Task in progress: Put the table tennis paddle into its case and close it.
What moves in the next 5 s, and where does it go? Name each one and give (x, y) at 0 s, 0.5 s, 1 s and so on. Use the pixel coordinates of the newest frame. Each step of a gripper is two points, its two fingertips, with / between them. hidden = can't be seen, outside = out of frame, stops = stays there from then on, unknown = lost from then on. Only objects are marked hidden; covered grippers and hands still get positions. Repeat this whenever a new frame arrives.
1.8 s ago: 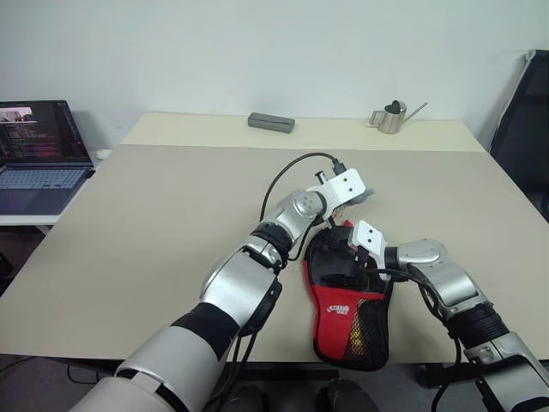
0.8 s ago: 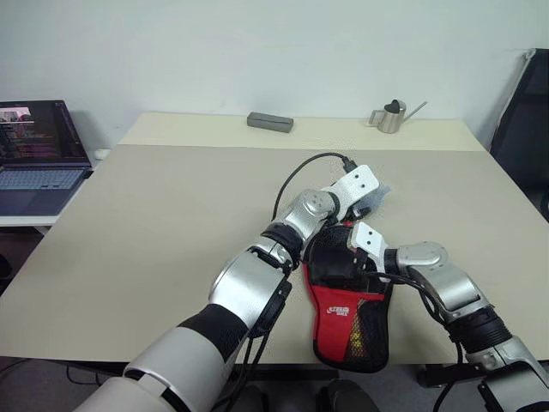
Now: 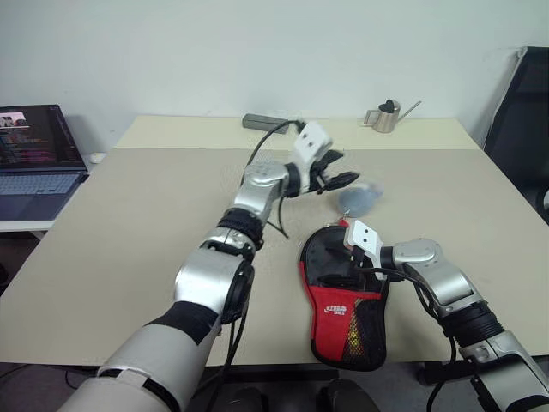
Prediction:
red and black paddle case: (346, 296) (352, 299) (356, 299) (358, 298) stops
blue plush zipper charm: (359, 200) (367, 200) (373, 198) (375, 197) (376, 197) (376, 197) (376, 198) (376, 198) (377, 198) (376, 201) (378, 205)
left gripper: (344, 154)/(360, 175) (306, 187)/(316, 211) (292, 210)/(296, 236) (316, 229)/(315, 259) (348, 239)/(345, 270) (361, 252)/(358, 281) (364, 255)/(360, 284) stops
right gripper: (324, 251)/(317, 278) (331, 250)/(324, 279) (346, 243)/(337, 276) (385, 241)/(374, 274) (405, 238)/(393, 271) (409, 229)/(395, 261) (399, 213)/(386, 240) (386, 195)/(374, 217) (376, 186)/(365, 202) (375, 192)/(369, 201) (377, 199)/(374, 203)

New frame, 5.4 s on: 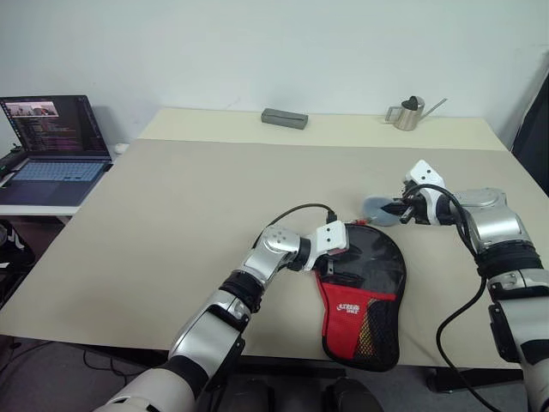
red and black paddle case: (360, 296) (360, 296) (360, 296) (362, 297) (365, 299) (371, 304) (373, 308) (373, 312) (374, 316) stops
blue plush zipper charm: (383, 211) (410, 229) (440, 248) (449, 280) (452, 310) (460, 339) (458, 357) (457, 366) (457, 373) (454, 379) (445, 378)
left gripper: (365, 254)/(364, 281) (364, 254)/(364, 281) (363, 253)/(365, 281) (364, 254)/(366, 282) (367, 256)/(369, 284) (371, 260)/(373, 290) (374, 272)/(372, 302) (376, 278)/(371, 308) (378, 282)/(370, 312) (379, 286)/(369, 315) (380, 286)/(369, 316)
right gripper: (383, 205)/(380, 209) (409, 223)/(406, 226) (440, 242)/(437, 245) (450, 274)/(447, 277) (453, 306)/(450, 310) (461, 340)/(458, 345) (460, 360)/(456, 366) (459, 370)/(455, 376) (460, 379)/(456, 385) (458, 384)/(455, 392) (448, 371)/(444, 388)

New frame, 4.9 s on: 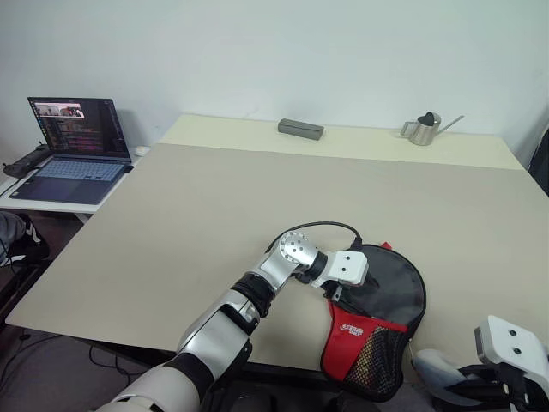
red and black paddle case: (374, 319) (374, 319) (368, 319) (366, 317) (364, 315) (358, 309) (352, 292) (352, 283) (353, 283) (354, 284) (358, 285)
blue plush zipper charm: (447, 378) (437, 381) (447, 379) (447, 375) (445, 372) (437, 364) (427, 345) (422, 330) (423, 319) (441, 308) (445, 309)
left gripper: (380, 287)/(370, 316) (378, 286)/(368, 315) (344, 263)/(341, 291) (332, 252)/(329, 279) (321, 248)/(320, 275) (311, 247)/(312, 273) (305, 247)/(307, 273) (306, 246)/(307, 272) (316, 242)/(317, 268) (350, 237)/(351, 262) (358, 250)/(356, 276)
right gripper: (449, 380)/(444, 389) (441, 336)/(442, 384) (440, 264)/(419, 275) (423, 271)/(410, 278) (408, 273)/(401, 277) (390, 263)/(386, 266) (379, 244)/(376, 246) (377, 229)/(373, 231) (382, 224)/(375, 231) (419, 250)/(400, 271) (461, 267)/(439, 288)

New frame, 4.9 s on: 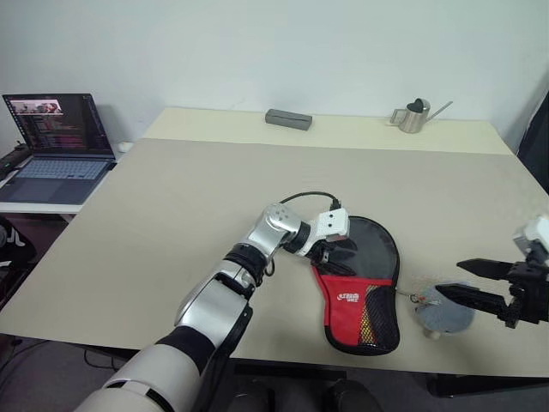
blue plush zipper charm: (444, 309) (446, 309) (446, 309) (442, 309) (443, 308) (443, 320) (441, 342) (440, 368) (436, 376) (426, 382) (417, 385)
left gripper: (358, 249)/(356, 275) (360, 253)/(359, 279) (360, 254)/(359, 280) (360, 254)/(359, 280) (361, 254)/(359, 281) (364, 256)/(361, 283) (366, 258)/(363, 284) (367, 259)/(363, 285) (369, 259)/(366, 286) (370, 259)/(366, 286) (351, 250)/(350, 277)
right gripper: (456, 264)/(434, 287) (481, 278)/(457, 294) (470, 302)/(443, 306) (455, 306)/(432, 312) (449, 306)/(439, 308) (448, 320)/(442, 323) (446, 343)/(440, 347) (446, 372)/(441, 375) (442, 387)/(437, 392) (431, 396)/(425, 401) (437, 341)/(430, 350)

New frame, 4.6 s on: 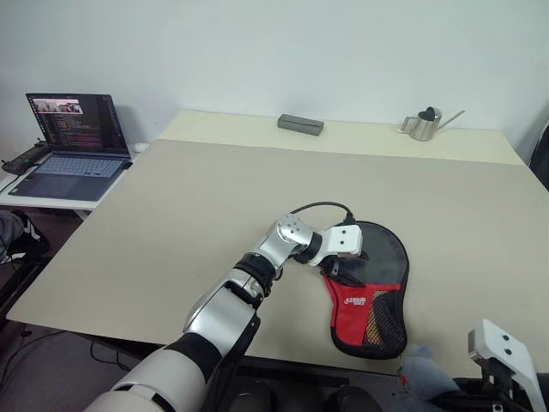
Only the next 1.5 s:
blue plush zipper charm: (428, 382) (414, 386) (400, 390) (389, 392)
left gripper: (370, 259)/(366, 286) (346, 247)/(346, 274) (322, 235)/(326, 263) (305, 230)/(311, 257)
right gripper: (433, 396)/(428, 401) (438, 327)/(430, 337) (442, 259)/(433, 273) (443, 212)/(432, 229)

